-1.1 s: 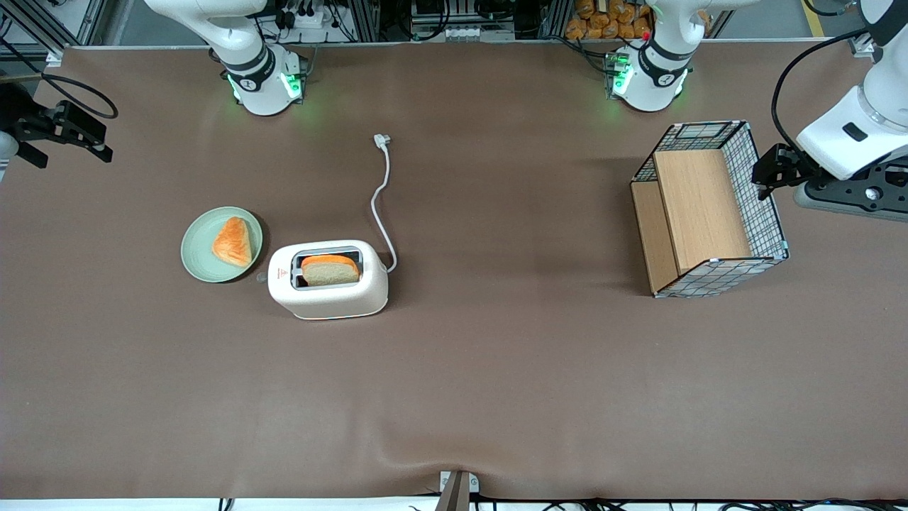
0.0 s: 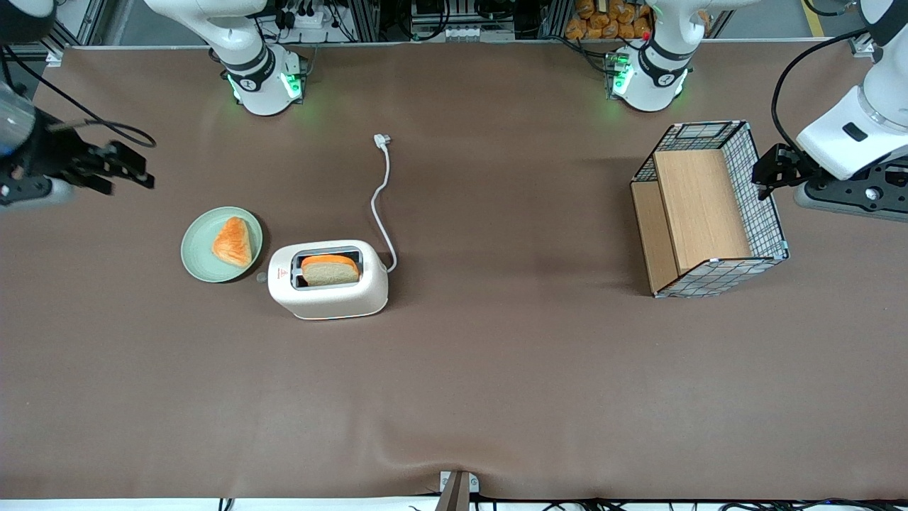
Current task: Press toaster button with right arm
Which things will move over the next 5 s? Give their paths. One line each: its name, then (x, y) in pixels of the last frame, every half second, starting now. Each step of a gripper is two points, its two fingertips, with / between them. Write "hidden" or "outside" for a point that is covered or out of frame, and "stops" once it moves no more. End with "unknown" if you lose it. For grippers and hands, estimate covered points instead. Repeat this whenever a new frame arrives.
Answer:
gripper: (114, 190)/(154, 184) (210, 229)/(210, 229) (242, 256)/(243, 256) (253, 274)/(253, 274) (261, 278)/(261, 278) (266, 278)/(266, 278) (269, 281)/(269, 281) (272, 283)/(272, 283) (272, 284)/(272, 284) (270, 285)/(270, 285) (258, 280)/(258, 280)

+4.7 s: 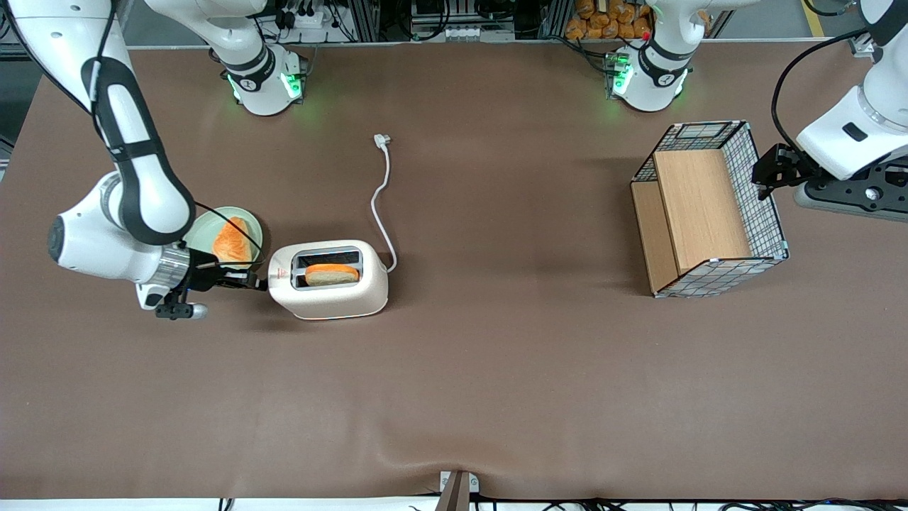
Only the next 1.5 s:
gripper: (265, 286)/(266, 286) (253, 275)/(253, 275) (202, 254)/(202, 254) (133, 202)/(133, 202)

